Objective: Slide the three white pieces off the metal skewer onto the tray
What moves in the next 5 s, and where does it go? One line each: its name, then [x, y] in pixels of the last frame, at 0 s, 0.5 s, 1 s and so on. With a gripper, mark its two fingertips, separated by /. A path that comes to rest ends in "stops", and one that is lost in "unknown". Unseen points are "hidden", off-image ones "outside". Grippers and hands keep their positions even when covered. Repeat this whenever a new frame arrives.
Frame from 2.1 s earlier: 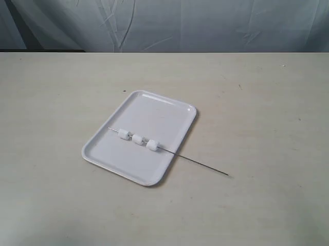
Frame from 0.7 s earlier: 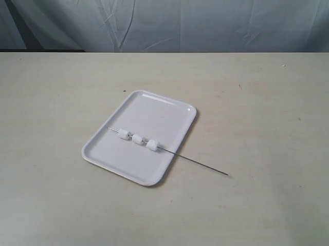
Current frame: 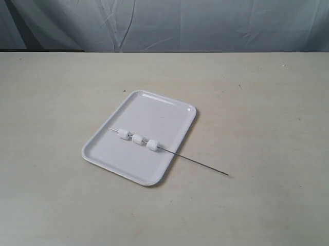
thin metal skewer: [168, 151] [168, 151] [168, 151] [168, 151] [168, 151] [168, 151] [168, 151] [168, 150] [171, 143] [179, 160] [174, 158]
white marshmallow piece: [124, 134] [124, 134] [124, 134] [124, 134] [124, 134] [124, 134] [124, 134] [125, 131] [129, 117] [133, 121] [130, 113]
white marshmallow piece: [138, 139] [138, 139] [138, 139] [138, 139] [138, 139] [138, 139] [138, 139] [138, 137] [141, 124] [146, 132] [142, 125]
white marshmallow piece: [153, 145] [153, 145] [153, 145] [153, 145] [153, 145] [153, 145] [153, 145] [153, 143] [155, 132] [160, 143] [156, 139]
robot's left gripper: outside outside [80, 133]/[80, 133] [97, 148]/[106, 148] [110, 129]/[120, 127] [111, 129]/[121, 127] [115, 129]/[125, 126] [116, 130]/[126, 127] [105, 120]/[115, 118] [103, 129]/[112, 117] [110, 134]/[120, 119]
robot's right gripper: outside outside [212, 110]/[212, 110] [205, 146]/[212, 136] [193, 163]/[197, 151] [195, 177]/[199, 164] [194, 176]/[198, 163] [196, 169]/[197, 168] [194, 168]/[195, 168] [204, 191]/[204, 190] [197, 188]/[198, 188]

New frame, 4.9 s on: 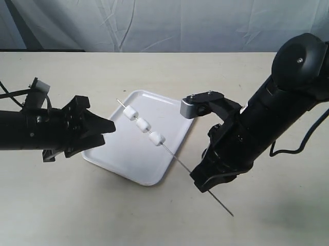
thin metal skewer: [175, 157] [172, 160] [165, 161] [161, 161] [161, 161] [161, 161] [169, 173] [177, 175] [182, 161] [162, 152] [158, 156]
white marshmallow piece: [131, 113] [128, 114] [122, 112] [116, 111] [117, 110] [117, 110] [113, 96] [108, 100] [125, 142] stops
white marshmallow piece: [143, 125] [140, 127] [134, 124] [128, 124] [128, 124] [129, 123] [141, 136] [152, 136] [163, 117] [153, 107] [148, 110]
white marshmallow piece: [157, 138] [154, 140] [147, 139] [142, 139] [142, 138] [142, 138] [153, 153] [163, 155] [171, 135] [156, 124] [152, 128]
robot's left gripper: [105, 141]/[116, 126] [119, 115]/[127, 99] [118, 115]/[126, 99] [116, 115]/[125, 99] [119, 111]/[123, 104] [118, 111]/[122, 104] [118, 97]/[122, 91] [109, 99]/[114, 94] [128, 128]/[135, 120] [143, 119]/[147, 109] [143, 117]/[147, 107]
robot's right gripper: [197, 188]/[198, 187] [193, 192]/[194, 191] [184, 192]/[185, 192] [180, 193]/[181, 193] [179, 193]/[180, 192] [179, 193]/[180, 193] [189, 214]/[190, 214] [198, 222]/[199, 221] [194, 200]/[194, 200] [164, 188]/[165, 188] [161, 192]/[162, 192]

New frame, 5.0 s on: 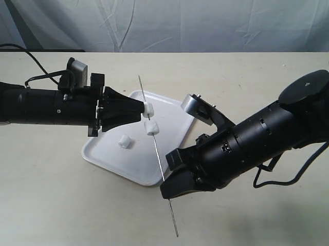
thin metal skewer: [158, 156] [157, 157] [154, 156] [154, 156] [158, 162] [165, 179] [170, 180] [166, 149] [158, 135] [156, 135] [155, 135]
white marshmallow piece: [148, 110] [145, 111] [142, 110] [142, 110] [143, 105] [128, 85] [141, 112] [165, 134] [172, 132] stops
white marshmallow piece: [152, 128] [150, 129] [147, 127] [147, 127] [151, 135] [157, 155] [163, 156] [163, 124] [157, 108] [155, 109] [153, 111]
robot's left gripper: [143, 117]/[147, 107] [144, 113]/[148, 104] [145, 114]/[149, 104] [146, 112]/[148, 105] [146, 112]/[149, 105] [131, 81]/[133, 76] [122, 109]/[127, 104] [141, 107]/[146, 101] [158, 101]/[161, 94] [157, 108]/[161, 101] [157, 112]/[161, 106]
robot's right gripper: [161, 192]/[162, 192] [160, 194]/[161, 194] [157, 192]/[157, 192] [156, 192]/[157, 192] [161, 201]/[161, 201] [176, 237]/[177, 237] [173, 226]/[174, 226] [171, 201]/[172, 201] [153, 173]/[153, 173] stops

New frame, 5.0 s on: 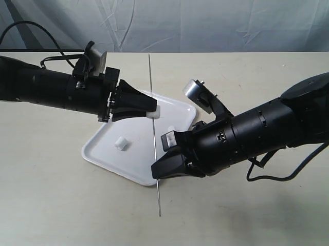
thin metal skewer: [155, 135] [156, 135] [156, 133] [157, 136] [158, 139] [151, 157] [151, 141] [153, 145] [153, 137] stops
white marshmallow piece: [153, 111] [154, 111] [155, 109] [156, 111] [156, 113] [147, 133] [149, 118] [151, 122] [153, 116] stops
robot's left gripper: [157, 112]/[161, 106] [158, 110]/[160, 107] [158, 108]/[160, 104] [163, 108]/[165, 104] [160, 102]/[162, 97] [153, 90]/[154, 86] [146, 111]/[154, 97] [148, 113]/[156, 100] [157, 124]/[166, 112] [157, 125]/[164, 117] [157, 124]/[163, 117]
robot's right gripper: [151, 172]/[152, 172] [152, 173]/[153, 173] [152, 172]/[153, 172] [154, 171]/[154, 172] [155, 180]/[155, 180] [150, 202]/[151, 202] [150, 186]/[151, 185] [152, 186]/[153, 186] [147, 181]/[148, 181] stops

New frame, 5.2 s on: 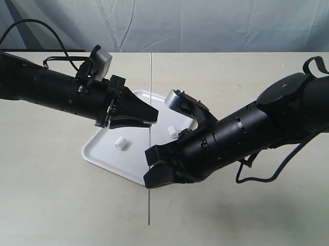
thin metal skewer: [150, 138] [149, 139] [148, 145] [141, 163] [143, 156] [145, 148] [145, 144] [144, 147] [141, 154] [138, 160] [134, 167]
white marshmallow piece: [150, 117] [149, 117] [147, 117] [135, 123] [139, 118] [143, 112] [145, 109] [146, 106] [147, 102] [143, 96] [132, 87]
robot's left gripper: [156, 124]/[162, 117] [156, 123]/[161, 118] [157, 117]/[161, 112] [146, 97]/[150, 91] [145, 113]/[151, 104] [145, 117]/[151, 107] [152, 118]/[158, 110] [154, 115]/[156, 112] [155, 109]/[157, 105] [152, 103]/[155, 99] [138, 92]/[139, 88]
robot's right gripper: [145, 182]/[146, 182] [145, 182]/[146, 182] [142, 187]/[143, 187] [141, 205]/[142, 205] [143, 200]/[144, 199] [143, 190]/[143, 190] [141, 186]/[142, 186] [141, 186]/[141, 187] [142, 192]/[143, 192] [128, 214]/[129, 214] [130, 224]/[131, 224]

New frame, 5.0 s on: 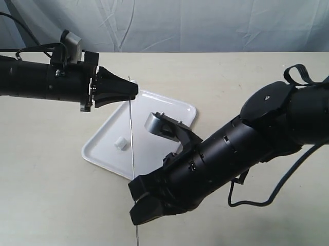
thin metal skewer: [134, 167] [134, 180] [145, 166] [161, 132] [161, 130] [155, 133] [154, 139] [153, 145] stops
white marshmallow piece: [132, 87] [121, 77] hidden hidden hidden [126, 145] stops
robot's left gripper: [138, 92]/[139, 88] [127, 73]/[128, 69] [112, 113]/[116, 111] [125, 141]/[129, 141] [119, 148]/[129, 150] [124, 129]/[134, 131] [114, 128]/[129, 132] [99, 115]/[113, 125] outside outside outside
robot's right gripper: [130, 224]/[131, 224] outside [157, 228]/[157, 228] [180, 168]/[181, 168] [176, 161]/[177, 161] [171, 164]/[172, 163] [162, 168]/[170, 164] [149, 131]/[165, 124] [243, 100]/[265, 87] [276, 149]/[295, 134] [303, 130]/[325, 117]

